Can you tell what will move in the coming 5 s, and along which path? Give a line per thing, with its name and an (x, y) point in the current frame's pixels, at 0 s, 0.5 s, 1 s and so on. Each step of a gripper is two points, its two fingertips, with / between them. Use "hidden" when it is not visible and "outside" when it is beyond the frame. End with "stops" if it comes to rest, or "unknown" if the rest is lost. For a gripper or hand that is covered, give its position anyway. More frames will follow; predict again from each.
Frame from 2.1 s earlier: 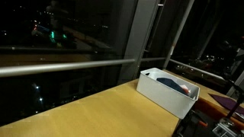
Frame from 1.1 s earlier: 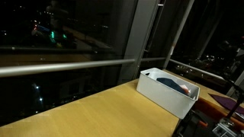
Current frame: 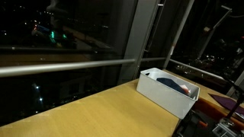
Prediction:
white plastic basket: (168, 92) (168, 92) (168, 92) (168, 92) (168, 92) (166, 95) (164, 97) stops
navy blue garment: (171, 87) (171, 87) (171, 87) (171, 87) (170, 91) (170, 93) (171, 92) (179, 78) (185, 56) (183, 40) (182, 25)
lavender checkered garment: hidden hidden hidden hidden hidden hidden (152, 88) (153, 77) (144, 64) (120, 58) (95, 52)
white textured towel: hidden hidden hidden hidden hidden hidden hidden hidden (169, 84) (154, 79) (139, 74)
orange plush fruit with green leaves: (185, 92) (185, 92) (185, 92) (185, 92) (182, 92) (181, 94) (180, 96) hidden hidden hidden (182, 103)
gripper: (223, 39)/(217, 41) (207, 53)/(199, 55) (200, 69)/(193, 71) (189, 83)/(181, 85) (181, 97)/(174, 100) (175, 100)/(170, 102) (178, 98)/(178, 98) (187, 80)/(187, 80) (194, 45)/(194, 45) (193, 4)/(193, 4) (164, 4)/(164, 4)

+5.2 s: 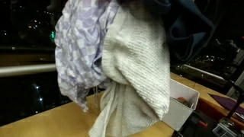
navy blue garment: (181, 19) (145, 33) (128, 38) (135, 61) (128, 100) (122, 118) stops
lavender checkered garment: (85, 49) (20, 80) (57, 74) (91, 87) (95, 108) (89, 117) stops
white textured towel: (133, 72) (93, 96) (109, 95) (125, 107) hidden hidden hidden hidden hidden hidden hidden
gripper: (151, 10)/(151, 10) (123, 20)/(123, 20) (130, 28)/(130, 28) (145, 60)/(145, 60) (149, 65)/(145, 68) (167, 53)/(160, 58) (178, 69)/(171, 73) (175, 88)/(169, 91) (169, 98)/(163, 102) (168, 100)/(162, 104) (166, 106)/(162, 109)

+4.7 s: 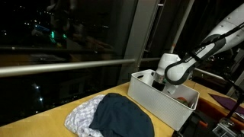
pink shirt with orange print: hidden hidden hidden hidden (178, 41) (176, 16) (162, 18) (134, 59) (117, 126) stops
peach garment: hidden hidden hidden hidden (167, 53) (153, 36) (132, 43) (115, 96) (93, 129) stops
light grey sock: hidden hidden hidden hidden (185, 61) (188, 43) (180, 51) (160, 92) hidden hidden hidden
gripper: (167, 104)/(162, 108) (167, 106)/(164, 108) (172, 102)/(172, 102) (181, 80)/(181, 80) (187, 50)/(187, 50) (177, 25)/(177, 25) (160, 26)/(160, 26) (158, 37)/(156, 38) (171, 39)/(166, 41) (185, 60)/(180, 63) (192, 78)/(187, 82)

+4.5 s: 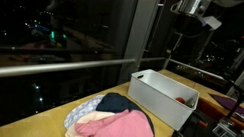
orange plush fruit with green leaves: (183, 103) (183, 103) (183, 103) (183, 103) (182, 104) (181, 105) (179, 104) (172, 95) (164, 84) (155, 78) (146, 84)
gripper: (184, 58)/(179, 61) (192, 78)/(187, 81) (195, 92)/(190, 95) (195, 107)/(190, 112) (197, 118)/(192, 122) (193, 119)/(191, 120) (188, 111)/(188, 112) (185, 94)/(184, 94) (175, 72)/(175, 72) (165, 60)/(165, 60) (156, 64)/(156, 64)

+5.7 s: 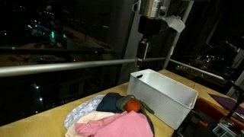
white plastic basket: (162, 98) (162, 98) (162, 98) (162, 98) (162, 98) hidden (171, 100) (174, 101) (177, 102) stops
navy blue garment: (122, 118) (122, 118) (122, 118) (122, 118) (122, 118) (122, 118) (126, 116) (132, 115) (136, 115) stops
lavender checkered garment: (88, 116) (88, 116) (88, 116) (88, 116) (88, 116) (88, 116) (94, 113) (102, 110) (106, 109) stops
pink shirt with orange print: (117, 127) (117, 127) (117, 127) (117, 127) (117, 127) (117, 127) (121, 126) (125, 126) (128, 126) stops
peach garment: (93, 129) (93, 129) (93, 129) (93, 129) (93, 129) (93, 129) (97, 128) (101, 126) (104, 125) stops
gripper: (158, 60)/(153, 66) (158, 57)/(153, 64) (158, 57)/(153, 64) (158, 57)/(153, 64) (156, 62)/(151, 70) (150, 97)/(143, 117) (145, 121)/outside (147, 119)/outside (152, 107)/(142, 129) (150, 90)/(140, 108) (142, 97)/(133, 111)

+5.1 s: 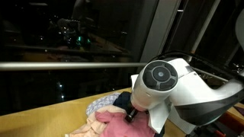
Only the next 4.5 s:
navy blue garment: (136, 115) (135, 116) (134, 118) stops
lavender checkered garment: (106, 109) (103, 111) (101, 112) (99, 114) stops
pink shirt with orange print: (128, 126) (124, 128) (120, 129) (117, 131) (130, 124) (143, 116) (170, 106) (184, 89) (185, 75) (192, 64)
peach garment: (104, 125) (102, 127) (100, 129) (99, 131) (101, 131) (104, 131) (106, 130) (109, 130) stops
orange plush fruit with green leaves: hidden hidden hidden hidden hidden (172, 87) (193, 77) (204, 62) (202, 52) (210, 44)
gripper: (140, 100)/(130, 114) (132, 107)/(124, 118) (124, 117)/(122, 120) (123, 126)/(122, 128) (130, 121)/(128, 122) (147, 87)/(146, 88) (178, 67)/(177, 69) (198, 47)/(196, 49) (191, 46)/(190, 47) (202, 37)/(201, 38)

